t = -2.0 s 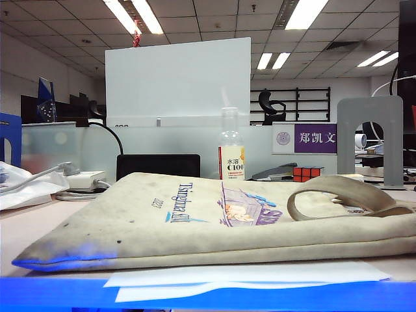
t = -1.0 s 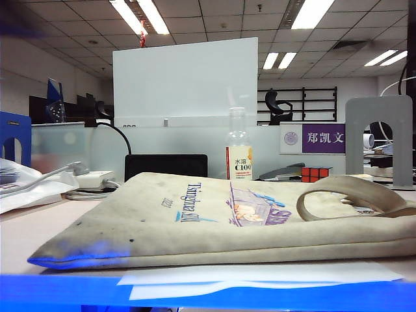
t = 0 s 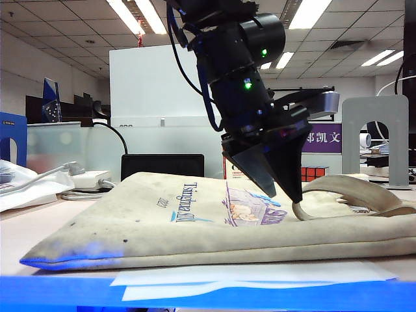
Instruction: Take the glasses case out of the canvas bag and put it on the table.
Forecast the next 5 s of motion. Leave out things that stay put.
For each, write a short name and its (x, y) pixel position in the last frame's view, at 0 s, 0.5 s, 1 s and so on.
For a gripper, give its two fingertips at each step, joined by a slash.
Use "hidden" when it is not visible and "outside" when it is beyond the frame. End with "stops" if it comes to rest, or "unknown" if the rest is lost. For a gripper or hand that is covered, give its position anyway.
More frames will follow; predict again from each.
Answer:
beige canvas tote bag: (237, 222) (237, 222) (239, 224) (239, 224) (239, 224) (239, 224) (243, 218) (250, 205) (245, 177) (241, 156) (212, 134)
white paper sheets: (246, 261) (246, 261) (246, 261) (246, 261) (246, 261) (246, 261) (246, 261) (246, 261) (247, 256) (247, 256) (256, 267)
robot's left gripper: (276, 192)/(300, 197) (305, 167)/(336, 180) (301, 214)/(335, 228) (309, 181)/(350, 183) (315, 194)/(357, 195) (316, 226)/(355, 238) (317, 205)/(319, 205) (305, 85)/(307, 85) outside outside outside

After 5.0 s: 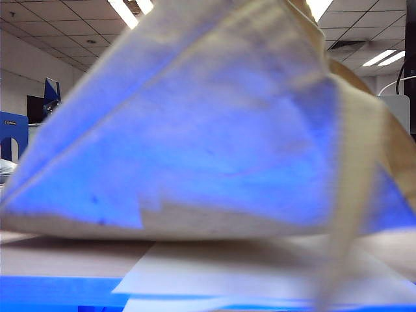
beige canvas tote bag: (211, 133) (215, 142) (208, 130) (201, 122) (197, 118) (190, 120) (179, 122) (179, 136) (170, 127) (149, 131) (162, 133)
white paper sheets: (257, 268) (240, 274) (246, 271) (248, 268) (237, 265) (244, 265) (273, 266) (254, 270) (254, 262) (261, 255) (264, 255)
robot's right gripper: outside outside outside (262, 93)/(263, 95) (316, 80)/(317, 83) (269, 66)/(270, 68) (214, 36)/(215, 39) (208, 58)/(210, 62) (157, 86)/(159, 88) outside (163, 59)/(164, 61)

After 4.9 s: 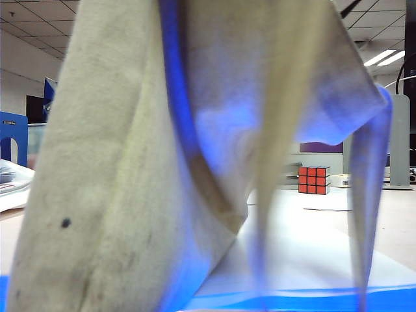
beige canvas tote bag: (162, 133) (156, 133) (156, 133) (154, 133) (190, 131) (197, 132) (194, 136) (199, 137) (219, 149) (236, 147) (256, 130)
white paper sheets: (263, 255) (266, 257) (266, 257) (266, 257) (262, 253) (260, 252) (260, 252) (260, 252) (260, 252) (254, 254) (247, 260)
robot's right gripper: (168, 62)/(169, 63) (227, 3)/(228, 5) outside (273, 44)/(274, 47) (240, 89)/(241, 91) outside outside outside/(265, 0) outside outside (190, 46)/(191, 47)

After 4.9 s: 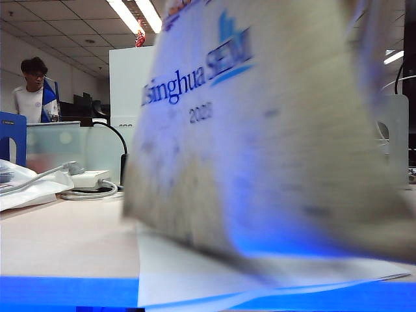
beige canvas tote bag: (260, 133) (235, 111) (218, 73) (261, 131) (271, 124) (244, 111) (317, 101) (335, 94) (259, 116) (220, 126) (213, 124)
white paper sheets: (247, 259) (250, 266) (247, 268) (257, 272) (251, 259) (231, 270) (231, 269) (230, 268) (222, 260) (198, 253) (161, 247)
robot's right gripper: (190, 41)/(191, 42) outside (189, 37)/(190, 38) (241, 102)/(242, 103) (230, 51)/(230, 52) outside outside outside outside outside outside

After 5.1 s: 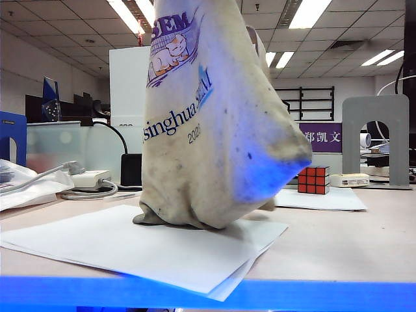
beige canvas tote bag: (211, 123) (218, 120) (193, 117) (180, 117) (164, 120) (232, 123) (271, 82) (255, 48) (236, 33) (253, 40) (212, 45)
white paper sheets: (153, 245) (154, 245) (134, 239) (118, 239) (108, 239) (142, 261) (152, 266) (156, 268) stops
robot's right gripper: outside outside outside/(246, 7) outside outside/(195, 7) outside outside outside outside outside outside

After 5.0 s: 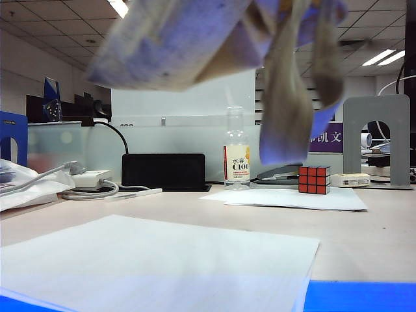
beige canvas tote bag: (211, 45) (231, 43) (208, 36) (165, 34) (104, 41) (147, 22) (144, 11) (222, 7) (224, 16) hidden hidden

